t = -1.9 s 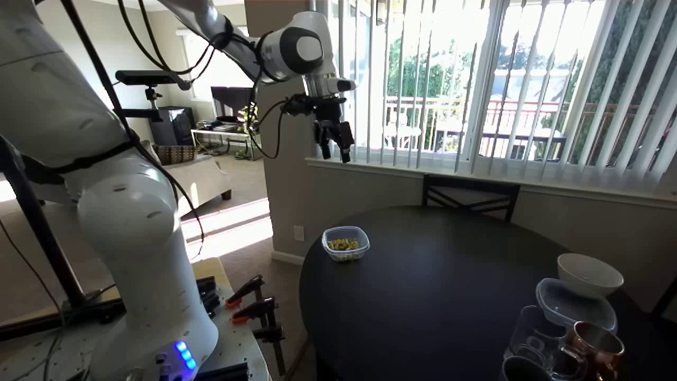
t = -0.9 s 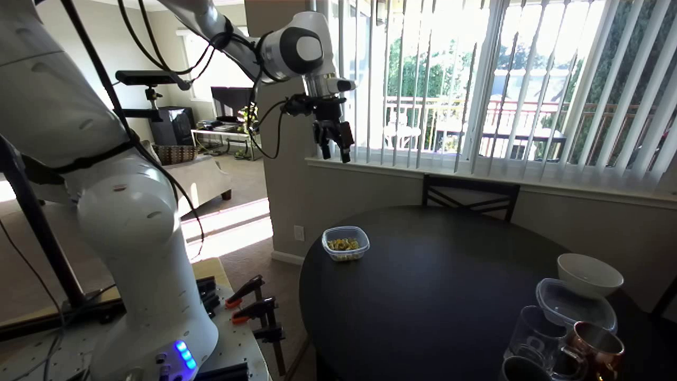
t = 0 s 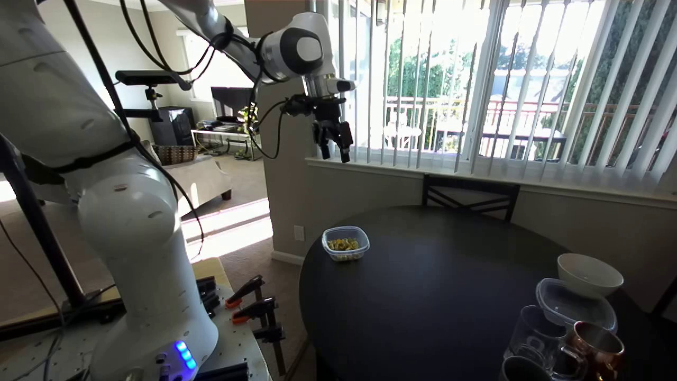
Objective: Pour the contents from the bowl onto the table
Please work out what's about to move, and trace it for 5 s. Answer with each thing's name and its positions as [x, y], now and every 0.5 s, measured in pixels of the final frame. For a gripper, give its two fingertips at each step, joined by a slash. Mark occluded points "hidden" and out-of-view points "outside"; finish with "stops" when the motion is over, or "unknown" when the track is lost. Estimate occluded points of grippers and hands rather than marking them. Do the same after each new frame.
gripper: [345, 162]/[328, 159] [335, 156]/[317, 154] [381, 172]/[364, 168] [394, 204]/[377, 201] [395, 210]/[378, 207] [396, 222]/[378, 219] [372, 269]/[352, 260] [332, 266]/[317, 252] [339, 255]/[330, 238] [360, 263]/[351, 248] [361, 267]/[356, 260]

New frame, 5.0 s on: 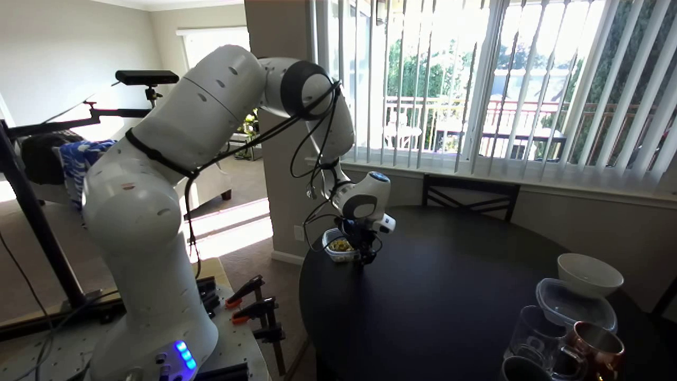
clear plastic bowl: [345, 244] [346, 247] [360, 247] [381, 234] [399, 232] [416, 228] [428, 218] [452, 198] [471, 175] [472, 182] [468, 192]
yellow pasta pieces: [343, 247] [345, 249] [361, 249] [383, 237] [402, 235] [418, 231] [425, 222] [447, 207] [449, 208] [431, 245] [427, 252]
gripper: [361, 267]/[356, 260] [360, 264]/[359, 263] [378, 258]/[377, 257] [403, 237]/[402, 236] [419, 228]/[418, 228] [431, 218]/[430, 218] [446, 215]/[445, 215] [470, 193]/[469, 193] [483, 160]/[483, 160] [472, 165]/[472, 166] [458, 173]/[459, 174]

